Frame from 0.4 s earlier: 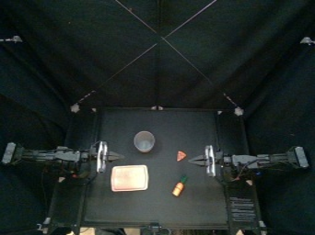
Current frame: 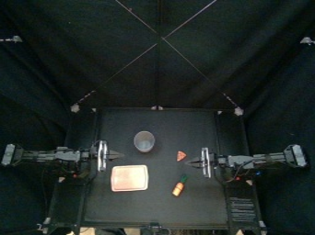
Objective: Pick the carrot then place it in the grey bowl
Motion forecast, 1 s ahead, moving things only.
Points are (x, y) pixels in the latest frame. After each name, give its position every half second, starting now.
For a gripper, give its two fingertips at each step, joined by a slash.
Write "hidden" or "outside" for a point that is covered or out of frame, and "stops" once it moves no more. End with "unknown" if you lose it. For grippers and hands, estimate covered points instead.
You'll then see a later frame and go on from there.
right gripper: (185, 164)/(185, 163) (185, 185)/(184, 183) (182, 191)/(179, 181)

